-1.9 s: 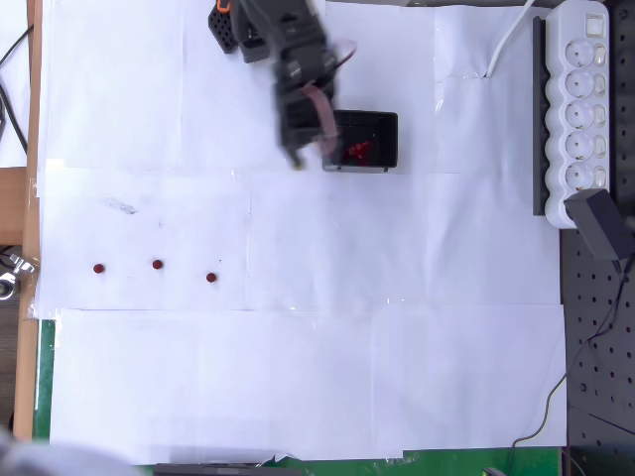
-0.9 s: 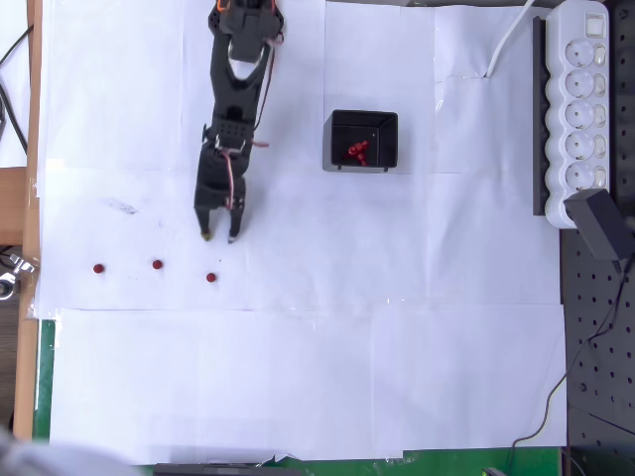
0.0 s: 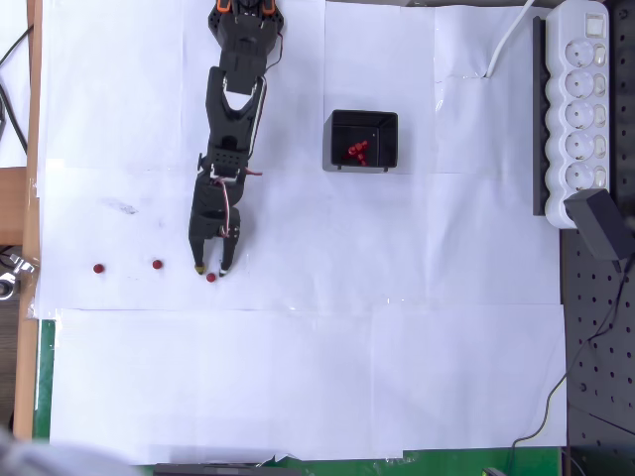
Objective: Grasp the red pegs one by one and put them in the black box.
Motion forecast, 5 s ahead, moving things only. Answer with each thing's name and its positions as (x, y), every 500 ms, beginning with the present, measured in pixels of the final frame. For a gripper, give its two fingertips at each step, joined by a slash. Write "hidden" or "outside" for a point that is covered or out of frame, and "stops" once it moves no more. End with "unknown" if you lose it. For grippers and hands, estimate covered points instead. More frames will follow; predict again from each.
red peg: (211, 278) (211, 278) (213, 278) (212, 269) (289, 191) (350, 148) (362, 151) stops
black robot gripper: (200, 271)/(222, 274) (199, 276)/(221, 279) (205, 277)/(220, 279) (204, 268)/(219, 270) (282, 190)/(297, 192) (343, 146)/(357, 149) (349, 150)/(375, 154) (302, 174)/(333, 181) (231, 205)/(260, 214) (160, 236)/(188, 248) (153, 252)/(180, 264)

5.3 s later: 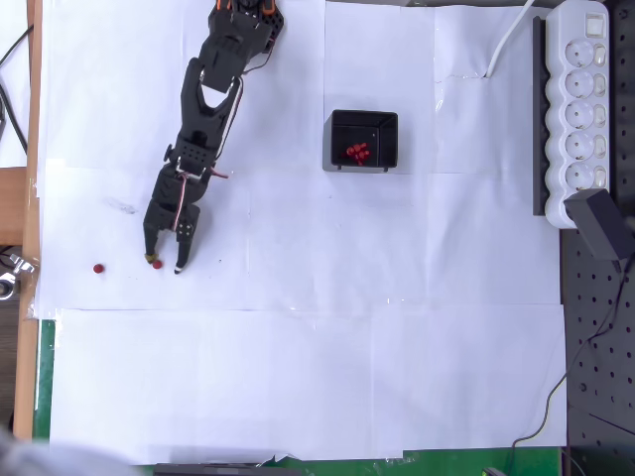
red peg: (157, 264) (157, 264) (200, 239) (243, 213) (318, 171) (335, 161) (345, 155) (350, 150) stops
black robot gripper: (151, 259)/(178, 271) (148, 263)/(176, 275) (192, 238)/(215, 246) (236, 212)/(253, 217) (311, 171)/(325, 171) (329, 158)/(352, 160) (338, 149)/(371, 154) (285, 157)/(321, 166) (137, 189)/(165, 206) (86, 226)/(111, 246) (89, 245)/(116, 264)

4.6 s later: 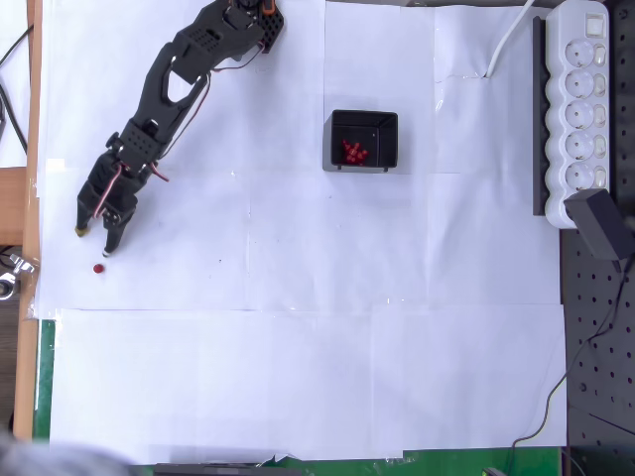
red peg: (98, 269) (98, 269) (98, 269) (99, 269) (99, 270) (99, 269) hidden hidden (342, 148) (358, 142) (353, 144)
black robot gripper: (80, 233)/(105, 254) (91, 248)/(119, 266) (96, 259)/(125, 277) (94, 263)/(122, 281) (93, 266)/(120, 283) (92, 266)/(110, 278) (134, 238)/(147, 245) (237, 185)/(251, 189) (334, 145)/(349, 147) (352, 140)/(377, 143) (326, 149)/(357, 153)

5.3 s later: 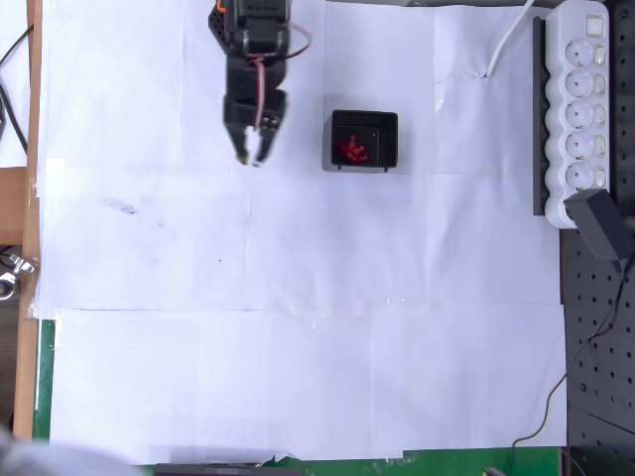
black robot gripper: (243, 161)/(257, 164) (237, 124)/(248, 126) (239, 112)/(249, 114) stops

